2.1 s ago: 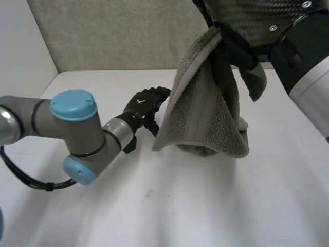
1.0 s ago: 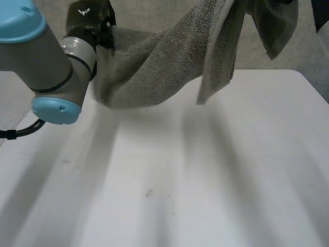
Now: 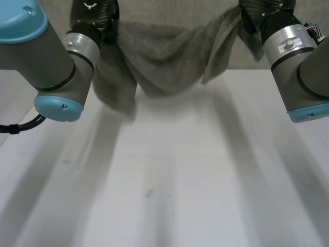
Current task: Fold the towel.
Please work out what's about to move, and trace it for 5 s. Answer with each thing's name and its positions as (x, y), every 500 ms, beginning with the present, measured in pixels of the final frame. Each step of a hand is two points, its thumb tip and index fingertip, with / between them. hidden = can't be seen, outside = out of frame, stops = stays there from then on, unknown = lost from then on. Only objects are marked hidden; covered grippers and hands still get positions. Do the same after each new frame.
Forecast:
gray towel: (167, 61) (176, 137) (173, 148) (170, 150) (167, 151) (166, 132) (167, 100) (169, 67) (163, 114) (180, 138) (181, 140)
left robot hand: (110, 41)/(115, 27) (119, 154)/(127, 132) (126, 164)/(136, 119) (123, 157)/(133, 121) (117, 146)/(126, 127) (111, 117)/(119, 105) (103, 76)/(111, 63) (96, 35)/(103, 22) (96, 119)/(104, 103) (86, 152)/(96, 133) (77, 145)/(87, 127)
right robot hand: (250, 31)/(243, 13) (230, 131)/(212, 113) (245, 135)/(218, 99) (248, 136)/(223, 96) (247, 136)/(228, 96) (248, 112)/(232, 77) (249, 71)/(237, 46) (249, 31)/(243, 14) (235, 127)/(223, 113) (247, 150)/(229, 128) (236, 139)/(220, 112)

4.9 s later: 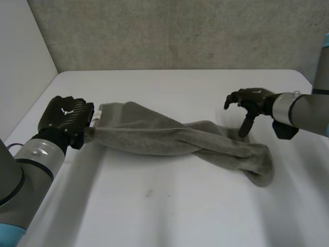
gray towel: (181, 140) (181, 140) (172, 121) (151, 90) (162, 116) (166, 100) (173, 117) (177, 124) (176, 121) (175, 116) (185, 144)
left robot hand: (79, 147)/(88, 129) (72, 140)/(81, 122) (60, 100)/(69, 81) (31, 30)/(41, 14) (64, 65)/(72, 49) (79, 95)/(85, 84) (77, 126)/(84, 114) (72, 130)/(79, 117) (69, 133)/(76, 119) (67, 136)/(75, 122) (49, 175)/(62, 154)
right robot hand: (242, 135)/(226, 108) (212, 153)/(196, 131) (229, 100)/(213, 94) (265, 37)/(252, 24) (249, 72)/(235, 58) (228, 103)/(215, 89) (238, 129)/(222, 96) (257, 150)/(241, 117) (275, 141)/(261, 115) (293, 125)/(280, 107) (324, 157)/(307, 140)

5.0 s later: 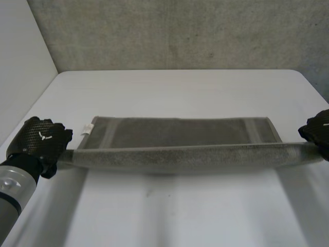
gray towel: (185, 144) (186, 144) (188, 144) (195, 143) (207, 145) (219, 146) (189, 147) (178, 148) (184, 148) (182, 150) (176, 152)
left robot hand: (49, 175)/(62, 154) (78, 147)/(88, 131) (100, 126)/(108, 108) (105, 126)/(114, 97) (102, 138)/(111, 100) (99, 149)/(108, 104) (96, 152)/(105, 104) (97, 147)/(106, 98) (103, 147)/(113, 97) (107, 142)/(117, 90) (107, 136)/(118, 83)
right robot hand: (324, 157)/(307, 140) (292, 139)/(277, 123) (272, 126)/(259, 104) (281, 124)/(268, 96) (301, 131)/(293, 105) (321, 139)/(317, 114) (206, 128)/(195, 109) (196, 144)/(176, 112) (230, 156)/(215, 130) (197, 170)/(185, 154) (147, 183)/(135, 169)

